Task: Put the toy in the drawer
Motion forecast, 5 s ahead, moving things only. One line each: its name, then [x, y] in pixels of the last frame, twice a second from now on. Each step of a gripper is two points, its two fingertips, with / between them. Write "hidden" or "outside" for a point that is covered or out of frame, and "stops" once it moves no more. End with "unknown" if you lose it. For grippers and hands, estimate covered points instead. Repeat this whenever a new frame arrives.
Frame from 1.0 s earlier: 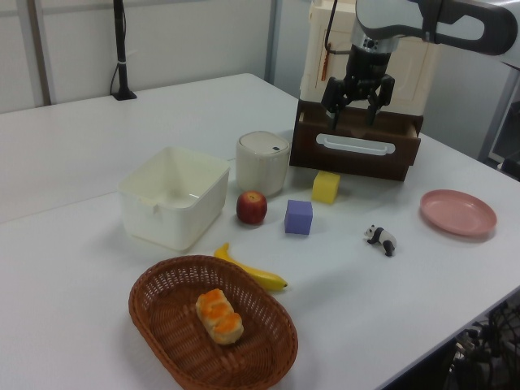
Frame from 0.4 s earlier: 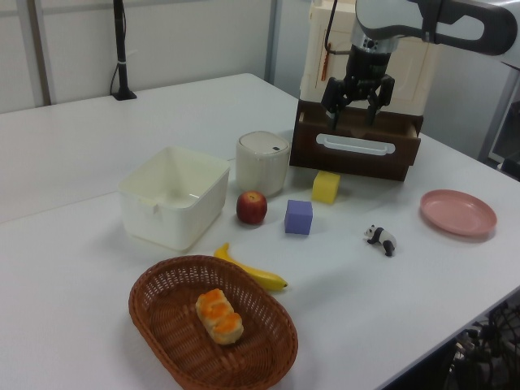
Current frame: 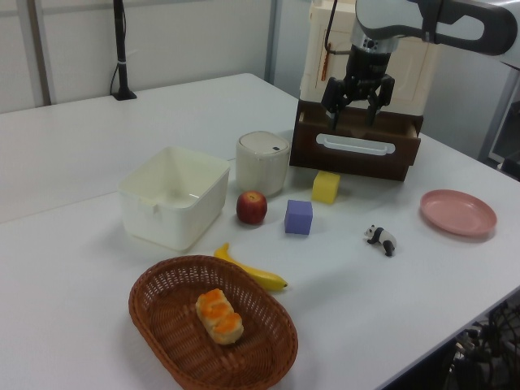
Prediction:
gripper: [367, 124]/[333, 127] [366, 123]/[333, 127] [365, 124]/[332, 128] [383, 143]/[352, 151] [387, 174]/[358, 184] [397, 195]/[370, 209] [398, 216]/[372, 231] [399, 221]/[375, 237] [400, 228]/[376, 245] [394, 237]/[384, 244] [394, 236]/[384, 243]

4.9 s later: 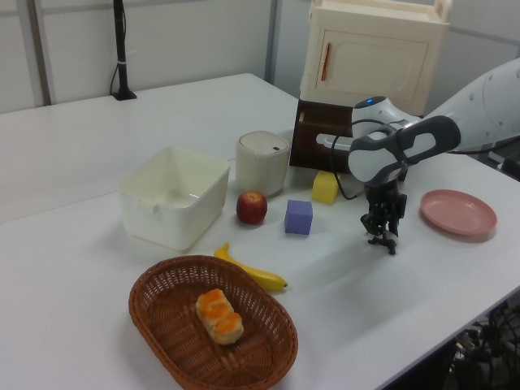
toy panda: [382, 239] [378, 227] [359, 170] [358, 126] [367, 118] [377, 112] [385, 117] [387, 123] [389, 131] [390, 135] [390, 135]
gripper: [394, 236]/[384, 243] [390, 226]/[380, 233] [365, 170]/[354, 176] [368, 128]/[355, 131] [382, 119]/[370, 120] [386, 116]/[373, 116] [393, 114]/[380, 113] [394, 127]/[382, 127] [398, 127]/[377, 126] [392, 124]/[366, 122] [355, 107]/[328, 107]

